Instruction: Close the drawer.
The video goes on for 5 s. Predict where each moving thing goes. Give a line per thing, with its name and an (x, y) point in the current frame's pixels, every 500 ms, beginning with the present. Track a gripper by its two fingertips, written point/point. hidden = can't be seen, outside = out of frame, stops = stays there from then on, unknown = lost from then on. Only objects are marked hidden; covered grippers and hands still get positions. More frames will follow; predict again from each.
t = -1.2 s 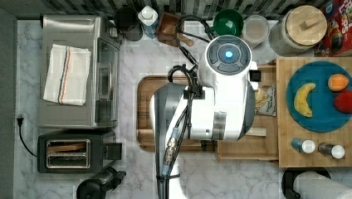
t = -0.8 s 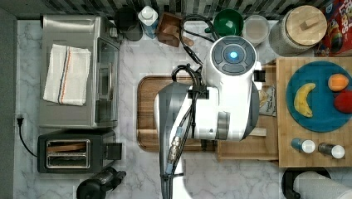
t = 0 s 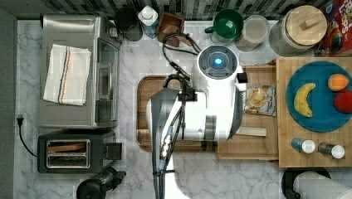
wooden drawer with black handle: (247, 112) (247, 112) (247, 112) (247, 112) (247, 112) (249, 112) (257, 112) (269, 112) (287, 112) (298, 112) (299, 112)
bag of chips: (251, 99) (251, 99) (251, 99) (251, 99) (251, 99) (253, 99) (260, 99) (270, 99) (283, 99) hidden hidden
pale wooden block: (251, 131) (251, 131) (251, 131) (251, 131) (251, 131) (252, 131) (259, 131) (270, 131) (283, 131) hidden hidden
gripper: (209, 105)/(191, 94) (184, 106)/(160, 99) (160, 103)/(151, 103) (166, 101)/(161, 101) (182, 111)/(178, 110) (201, 112)/(197, 111) (210, 109)/(206, 109) (220, 107)/(216, 107) (244, 104)/(240, 105) (258, 104)/(254, 104) (258, 104)/(253, 105)

